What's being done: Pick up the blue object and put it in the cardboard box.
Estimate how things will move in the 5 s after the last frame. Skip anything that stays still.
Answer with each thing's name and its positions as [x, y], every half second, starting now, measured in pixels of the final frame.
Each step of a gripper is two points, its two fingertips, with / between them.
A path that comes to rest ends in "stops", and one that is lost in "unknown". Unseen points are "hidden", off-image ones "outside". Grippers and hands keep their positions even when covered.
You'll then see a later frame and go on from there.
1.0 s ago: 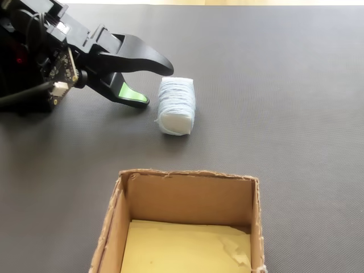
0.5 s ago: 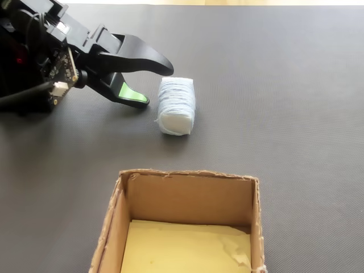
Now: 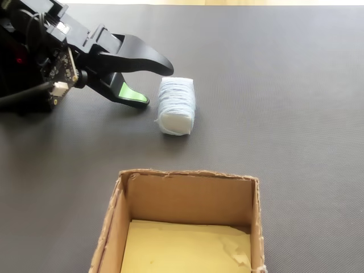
light blue yarn spool: [176, 106] [176, 106] [176, 106] [176, 106] [176, 106] [176, 106] [176, 106] [179, 106] [181, 104] [167, 86] [166, 75]
black gripper: [171, 72]/[148, 102] [171, 72]/[148, 102] [171, 72]/[148, 102] [172, 72]/[150, 102] [173, 71]/[152, 101] [169, 85]/[143, 107] [186, 79]/[151, 99] [202, 90]/[164, 106] [199, 93]/[167, 107] [184, 71]/[151, 92] [183, 57]/[150, 84]

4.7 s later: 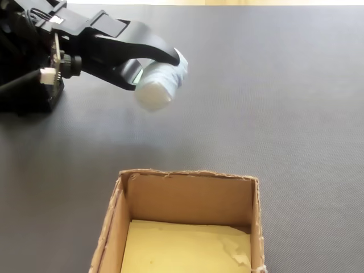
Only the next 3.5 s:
light blue yarn spool: [162, 79] [168, 73] [161, 137] [175, 236] [185, 270] [183, 268] stops
black gripper: [177, 61]/[144, 86] [186, 54]/[154, 82] [182, 123]/[160, 142] [178, 174]/[165, 187] [186, 111]/[172, 136] [187, 70]/[169, 102] [180, 73]/[160, 103] [172, 76]/[150, 105]

